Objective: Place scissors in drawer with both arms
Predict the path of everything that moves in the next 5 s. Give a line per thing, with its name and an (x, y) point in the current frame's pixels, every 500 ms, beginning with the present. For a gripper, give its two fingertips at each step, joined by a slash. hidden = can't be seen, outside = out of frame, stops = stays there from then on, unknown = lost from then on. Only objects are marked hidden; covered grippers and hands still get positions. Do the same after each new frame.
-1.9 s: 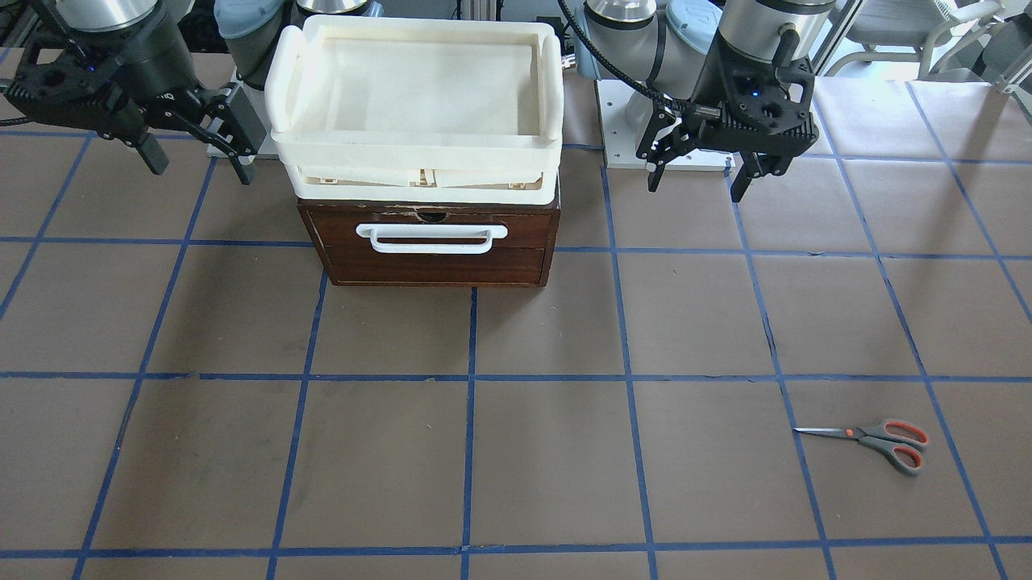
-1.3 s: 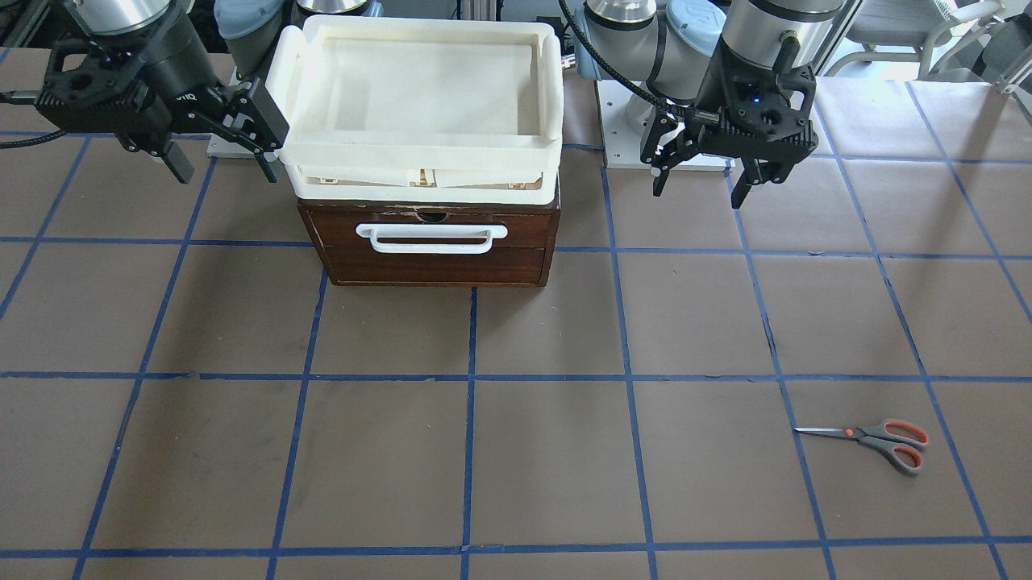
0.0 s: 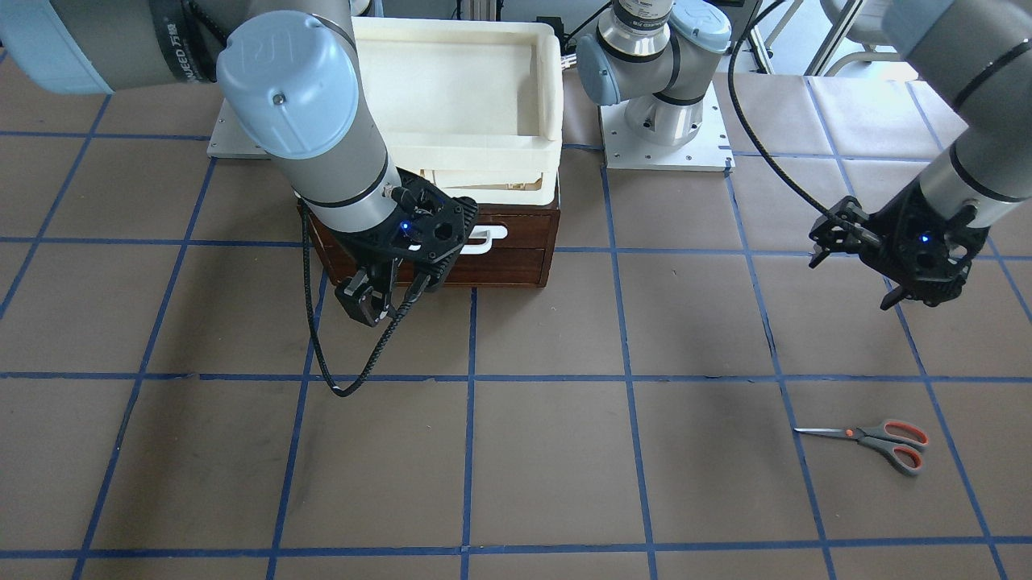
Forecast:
robot's left gripper: (875, 307)/(810, 270) (901, 385)/(843, 341) (928, 453)/(864, 409) (888, 477)/(848, 428) (874, 453)/(849, 402) (871, 453)/(850, 402) (869, 458)/(852, 408) (868, 474)/(853, 423) (868, 471)/(854, 423) (866, 466)/(852, 422) (859, 456)/(852, 434)
robot's right gripper: (422, 247)/(387, 312) (403, 217)/(394, 286) (411, 239)/(415, 302) (417, 245)/(421, 300) (419, 246)/(422, 299) (422, 238)/(424, 290) (420, 235)/(422, 285) (421, 245)/(424, 294) (422, 255)/(424, 301) (429, 259)/(430, 308) (422, 241)/(422, 296)

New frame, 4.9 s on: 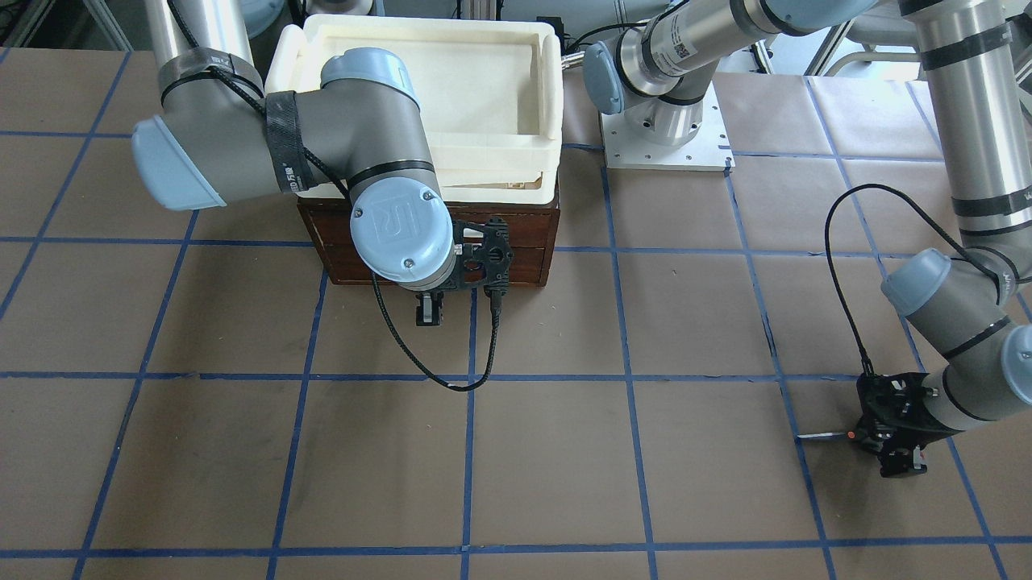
grey and orange scissors: (877, 440) (877, 440) (877, 440) (885, 426) (895, 409) (909, 381) (931, 323) (940, 285) (941, 261) (941, 237) (939, 224)
wooden drawer with white handle: (431, 219) (431, 219) (431, 219) (431, 219) (431, 219) (431, 219) (431, 219) (431, 224) (431, 231) (432, 238) (432, 248)
robot's left gripper: (859, 456)/(852, 433) (858, 456)/(852, 433) (860, 456)/(853, 433) (860, 456)/(853, 433) (869, 446)/(862, 423) (887, 402)/(881, 378) (908, 346)/(902, 321) (921, 294)/(915, 269) (928, 269)/(921, 244) (921, 251)/(915, 226) (910, 244)/(905, 219)
robot's right gripper: (424, 245)/(424, 299) (422, 244)/(422, 299) (417, 240)/(418, 293) (418, 242)/(421, 294) (419, 239)/(420, 289) (420, 245)/(421, 288) (420, 255)/(421, 281) (419, 260)/(420, 283) (425, 277)/(426, 301) (430, 301)/(431, 327) (432, 319)/(433, 346)

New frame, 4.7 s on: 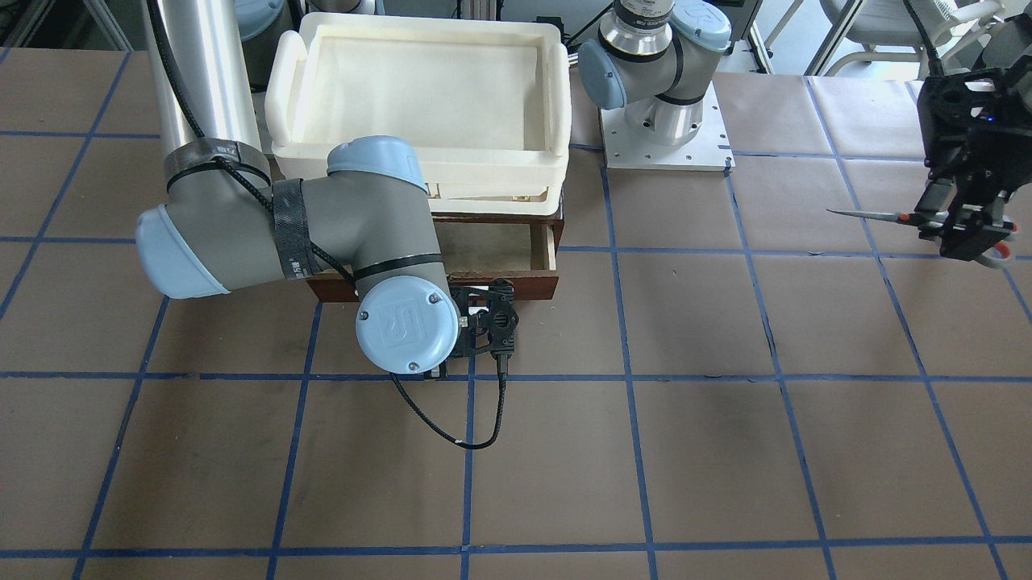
grey and orange scissors: (942, 226) (937, 222) (931, 219) (920, 217) (908, 215) (854, 221) (758, 233) (652, 245) (546, 258) (500, 268) (486, 276)
wooden drawer with white handle: (432, 242) (431, 254) (431, 266) (430, 276) (429, 286) stops
robot's left gripper: (913, 246)/(907, 221) (907, 243)/(902, 218) (902, 235)/(897, 210) (900, 233)/(895, 208) (891, 234)/(887, 209) (834, 239)/(830, 213) (714, 247)/(709, 220) (615, 274)/(610, 249) (517, 277)/(516, 251) (460, 293)/(459, 268) (453, 304)/(451, 280)
robot's right gripper: (431, 309)/(432, 336) (432, 328)/(433, 356) (431, 356)/(431, 384) (429, 375)/(429, 404) (428, 379)/(427, 416) (376, 333)/(353, 411) (254, 233)/(172, 288) (245, 163)/(149, 176) (254, 140)/(162, 141) stops

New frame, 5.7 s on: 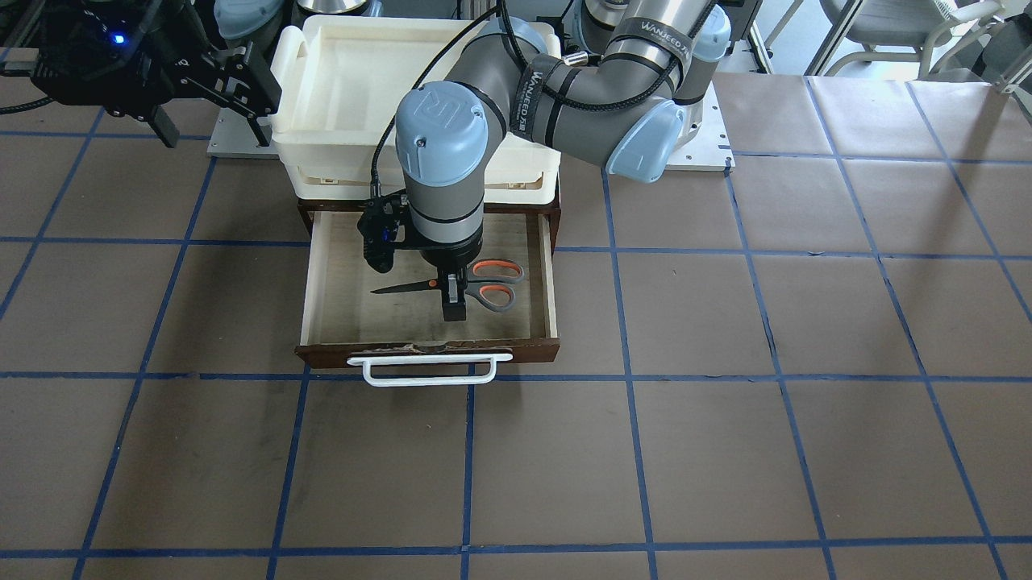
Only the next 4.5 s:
robot's left gripper: (448, 309)/(446, 285) (447, 309)/(445, 284) (446, 305)/(442, 257) (517, 275)/(501, 221) (660, 263)/(610, 212) (729, 236)/(653, 196) (736, 210)/(654, 192) (731, 197)/(651, 183) stops

